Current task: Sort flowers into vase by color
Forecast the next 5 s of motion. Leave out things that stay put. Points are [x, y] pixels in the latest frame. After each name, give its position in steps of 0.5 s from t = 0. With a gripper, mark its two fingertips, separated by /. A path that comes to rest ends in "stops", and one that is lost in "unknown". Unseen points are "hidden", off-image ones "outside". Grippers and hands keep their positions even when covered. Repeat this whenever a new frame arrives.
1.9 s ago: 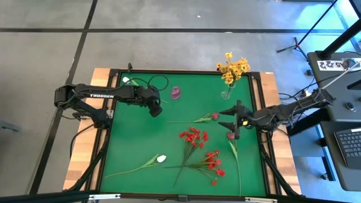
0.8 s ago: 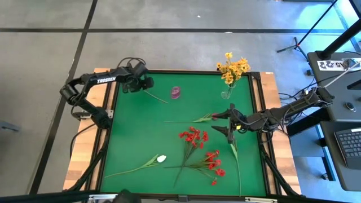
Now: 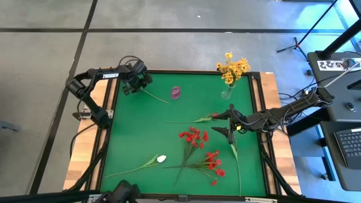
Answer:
white tulip: [142, 89] [142, 89] [145, 82] [149, 75] [162, 67] [178, 84] [183, 97] [189, 108] [192, 111] [192, 113] [200, 106]
robot's left gripper: [140, 91]/[144, 89] [140, 90]/[143, 88] [143, 88]/[143, 88] [151, 74]/[151, 74] [164, 71]/[164, 71] [181, 91]/[181, 91] [187, 108]/[187, 108] [191, 119]/[191, 119] [192, 120]/[192, 120] [192, 118]/[192, 120] [186, 110]/[187, 116]
robot's right gripper: [212, 128]/[213, 118] [212, 127]/[212, 118] [212, 128]/[212, 118] [212, 127]/[212, 117] [214, 124]/[215, 114] [216, 117]/[216, 108] [200, 119]/[200, 109] [188, 123]/[189, 113] [188, 121]/[188, 118] [188, 121]/[188, 120] [197, 114]/[197, 113]

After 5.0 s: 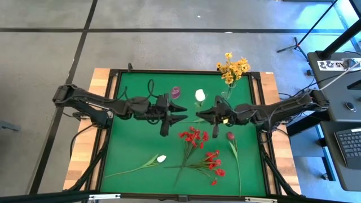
white tulip: [200, 106] [224, 90] [244, 77] [245, 75] [245, 71] [246, 71] [250, 72] [248, 72] [235, 73] [235, 76] [236, 82]
robot's left gripper: [186, 110]/[187, 116] [178, 104]/[180, 111] [177, 100]/[179, 107] stops
robot's right gripper: [197, 114]/[197, 113] [219, 97]/[219, 97] [237, 84]/[237, 84] [243, 79]/[243, 79] [242, 73]/[242, 73] [244, 74]/[244, 74] [244, 75]/[244, 75] [242, 74]/[242, 74] [232, 78]/[232, 78] [230, 79]/[231, 79] [230, 83]/[234, 80]

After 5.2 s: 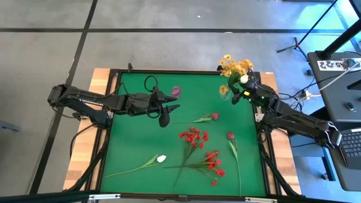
robot's left gripper: [177, 100]/[179, 105] [177, 100]/[179, 105] [177, 100]/[179, 105] [177, 100]/[179, 105] [177, 104]/[179, 110] [174, 117]/[175, 123] [175, 139]/[176, 144] [176, 150]/[178, 154] [179, 147]/[181, 152] [179, 146]/[181, 152] [183, 150]/[186, 157]
robot's right gripper: [230, 84]/[236, 80] [230, 86]/[236, 80] [233, 85]/[240, 79] [235, 88]/[242, 81] [235, 97]/[240, 90] [242, 100]/[245, 93] [253, 100]/[251, 90] [253, 90]/[253, 82] [243, 87]/[243, 79] [238, 78]/[240, 70] [236, 82]/[241, 75]

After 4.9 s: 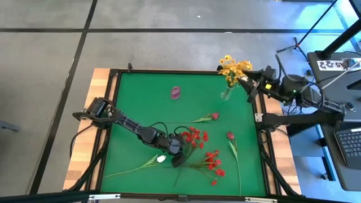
bunch of red flowers: [191, 148] [191, 148] [191, 147] [196, 148] [205, 142] [206, 121] [199, 96] [188, 70] [186, 63] [184, 58] [184, 58]
robot's left gripper: [183, 150]/[186, 158] [182, 149]/[186, 156] [184, 152]/[187, 159] [186, 151]/[189, 156] [195, 148]/[196, 149] [192, 124]/[192, 124] [190, 105]/[190, 106] [183, 79]/[183, 80] [184, 73]/[184, 73] [182, 68]/[182, 68] [182, 68]/[182, 68]
robot's right gripper: [237, 79]/[242, 72] [229, 100]/[234, 91] [233, 104]/[238, 96] [233, 105]/[238, 97] [235, 104]/[239, 97] [238, 104]/[241, 96] [235, 109]/[238, 101] [235, 118]/[235, 109] [234, 122]/[233, 112] stops

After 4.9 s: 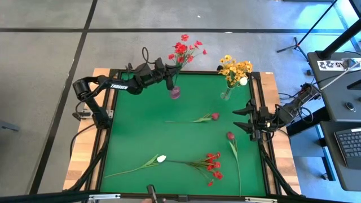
bunch of red flowers: [184, 57] [186, 62] [187, 64] [188, 67] stops
robot's left gripper: [181, 67]/[181, 68] [184, 72]/[184, 72] [184, 74]/[184, 75] [183, 74]/[184, 75] [183, 74]/[185, 78] [176, 74]/[179, 79] [171, 90]/[173, 95] [175, 102]/[176, 108] [180, 120]/[181, 126] [183, 123]/[184, 129] [194, 119]/[195, 125]

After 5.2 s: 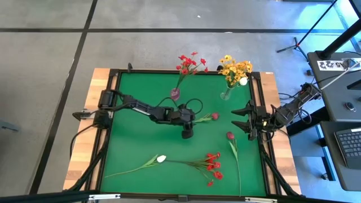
dark pink tulip: [200, 119] [200, 119] [198, 118] [196, 114] [204, 108] [211, 106] [214, 109] stops
robot's left gripper: [194, 119]/[196, 124] [188, 118]/[190, 122] [186, 123]/[186, 124] [187, 120]/[187, 120] [188, 113]/[188, 113] [197, 115]/[197, 115] [199, 118]/[199, 118] [198, 119]/[198, 119] [200, 122]/[200, 122] [200, 121]/[200, 121] [198, 122]/[198, 123]
robot's right gripper: [232, 122]/[232, 113] [232, 122]/[231, 113] [232, 122]/[231, 113] [232, 122]/[231, 113] [233, 123]/[232, 114] [232, 127]/[231, 117] [225, 124]/[225, 114] [213, 118]/[212, 108] [210, 119]/[208, 109] [209, 117]/[208, 112] [206, 115]/[206, 115]

